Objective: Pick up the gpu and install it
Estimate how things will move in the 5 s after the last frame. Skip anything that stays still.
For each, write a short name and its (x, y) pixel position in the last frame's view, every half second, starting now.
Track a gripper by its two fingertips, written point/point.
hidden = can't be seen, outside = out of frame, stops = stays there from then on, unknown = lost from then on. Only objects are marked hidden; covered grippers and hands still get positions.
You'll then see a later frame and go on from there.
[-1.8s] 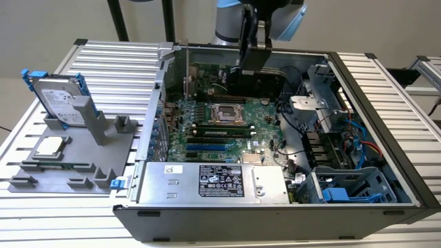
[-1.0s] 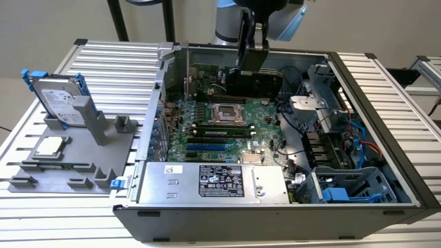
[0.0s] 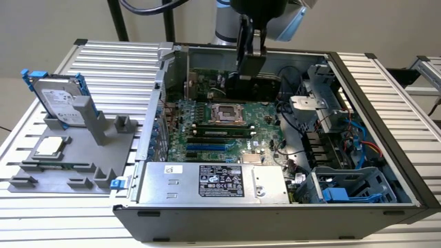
graphics card: (232, 85) (232, 86) (232, 88) (232, 89) (232, 90) (231, 91) (231, 93) stops
gripper: (242, 86)/(242, 86) (241, 87)/(241, 87) (241, 88)/(241, 88) (241, 89)/(241, 89) (240, 90)/(240, 90) (240, 92)/(240, 92) (240, 93)/(240, 93) stops

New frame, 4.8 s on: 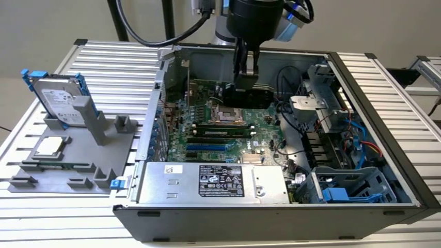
graphics card: (230, 94) (230, 95) (229, 96) (229, 98) (229, 99) (229, 100) (229, 100) (229, 100) (229, 101) (228, 102) (228, 104)
gripper: (238, 95)/(238, 95) (238, 96)/(238, 96) (237, 98)/(237, 98) (237, 99)/(237, 99) (237, 100)/(237, 100) stops

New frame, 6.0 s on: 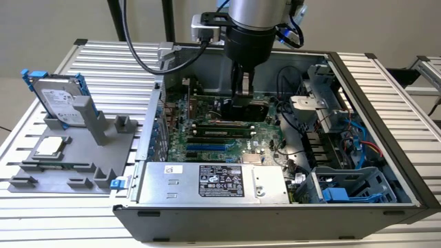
graphics card: (227, 108) (227, 110) (227, 111) (227, 113) (226, 114) (225, 116) (224, 118) (223, 120) (222, 121) (220, 123) (218, 124)
gripper: (235, 109)/(235, 109) (235, 111)/(235, 111) (235, 111)/(235, 111) (235, 113)/(235, 113) (234, 115)/(234, 115) (232, 117)/(232, 117) (232, 118)/(232, 118) (231, 120)/(231, 120) (230, 121)/(230, 121) (229, 123)/(229, 123) (227, 125)/(227, 125)

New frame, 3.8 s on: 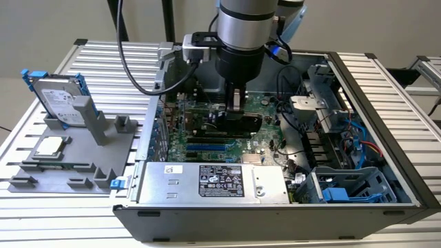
graphics card: (223, 121) (221, 122) (219, 123) (217, 125) (215, 126) (213, 127) (211, 128) (209, 130) (208, 131) stops
gripper: (230, 121)/(230, 121) (229, 122)/(229, 122) (228, 124)/(228, 124) (226, 125)/(226, 125) (223, 126)/(223, 126) (221, 127)/(221, 127) (220, 128)/(220, 128) (218, 130)/(218, 130) (216, 131)/(216, 131) (214, 132)/(214, 132) (213, 134)/(213, 134)

